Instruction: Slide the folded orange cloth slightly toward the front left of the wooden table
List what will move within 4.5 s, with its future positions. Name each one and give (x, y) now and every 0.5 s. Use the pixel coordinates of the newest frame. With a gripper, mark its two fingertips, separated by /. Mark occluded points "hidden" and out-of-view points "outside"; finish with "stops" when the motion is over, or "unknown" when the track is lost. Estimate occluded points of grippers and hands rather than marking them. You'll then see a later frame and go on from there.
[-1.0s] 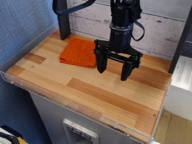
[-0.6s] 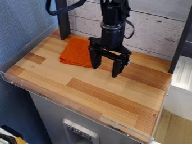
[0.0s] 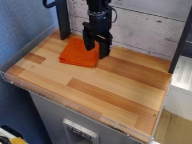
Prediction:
folded orange cloth: (82, 53) (82, 53) (82, 53) (82, 53) (82, 53) (82, 53) (80, 56) (75, 61) (71, 63) (66, 65)
black robot gripper: (89, 51)/(101, 59) (84, 42)/(94, 49) (80, 37)/(86, 42) (83, 38)/(83, 44) (83, 44)/(82, 51) (83, 49)/(82, 56) (81, 52)/(80, 59) (72, 57)/(75, 63) (60, 52)/(69, 58) (48, 48)/(63, 52)

